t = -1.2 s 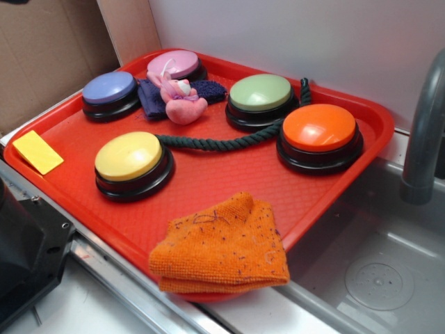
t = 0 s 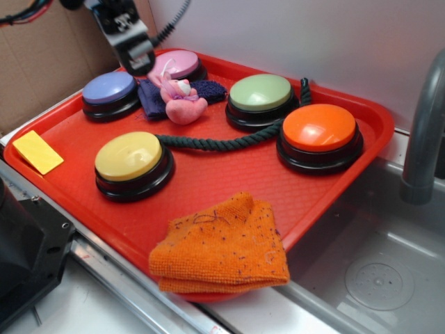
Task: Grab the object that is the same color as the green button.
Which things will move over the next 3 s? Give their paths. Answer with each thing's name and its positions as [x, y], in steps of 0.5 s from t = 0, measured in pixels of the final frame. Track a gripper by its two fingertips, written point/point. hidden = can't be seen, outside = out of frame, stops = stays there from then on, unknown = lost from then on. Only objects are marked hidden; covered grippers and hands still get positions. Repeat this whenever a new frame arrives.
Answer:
dark green rope: [238, 143] [238, 143] [238, 143] [238, 143] [238, 142] [227, 121] [208, 85]
robot's right gripper: [127, 40]/[149, 68] [184, 93]/[204, 121] [210, 127]/[229, 155] [222, 147]/[239, 173] [225, 152]/[234, 165] [218, 156]/[225, 165] [183, 91]/[194, 96]

